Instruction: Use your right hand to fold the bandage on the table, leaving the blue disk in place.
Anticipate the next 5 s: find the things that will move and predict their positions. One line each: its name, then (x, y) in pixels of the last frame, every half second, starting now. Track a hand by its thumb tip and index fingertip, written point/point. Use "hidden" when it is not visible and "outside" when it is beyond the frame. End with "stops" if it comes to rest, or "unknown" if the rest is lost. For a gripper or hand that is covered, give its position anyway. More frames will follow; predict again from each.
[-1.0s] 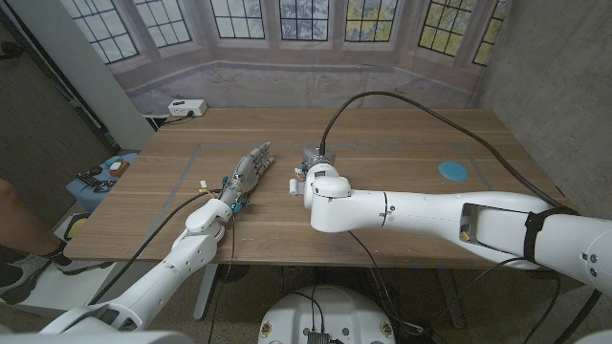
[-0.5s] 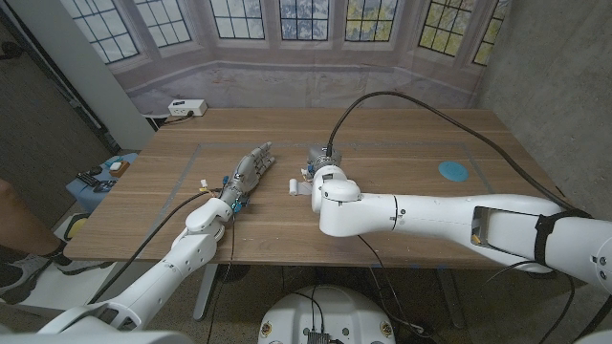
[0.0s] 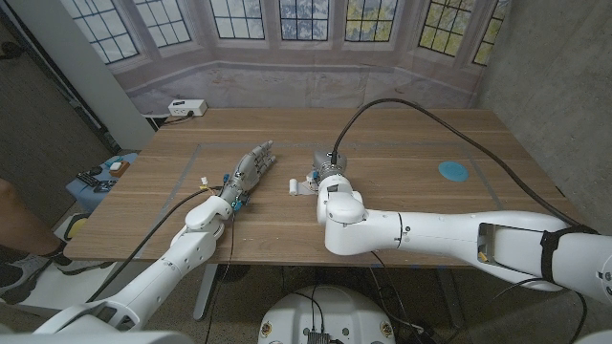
right robot hand: (312, 174)/(319, 172) (308, 173)/(320, 174) (304, 173)/(319, 176) (300, 174)/(316, 178) (296, 178)/(313, 180) (295, 182)/(312, 182) (297, 184)/(312, 184) (298, 186)/(313, 186) (297, 185)/(311, 184) (295, 184)/(310, 182) (296, 180)/(309, 178)

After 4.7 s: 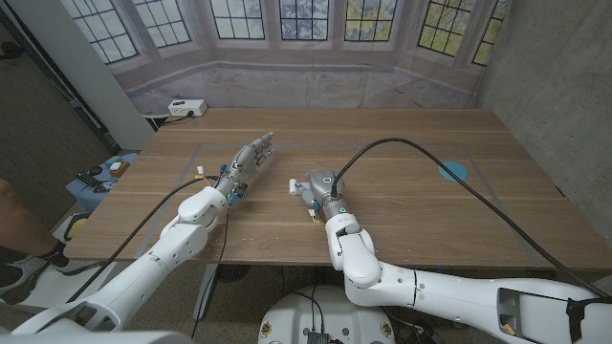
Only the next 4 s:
right robot hand: (295, 183)/(310, 182) (298, 178)/(309, 176) (301, 171)/(309, 169) (305, 163)/(308, 162) (313, 157)/(311, 154) (322, 150)/(318, 145) (329, 145)/(324, 140) (337, 145)/(332, 136) (346, 145)/(340, 132)

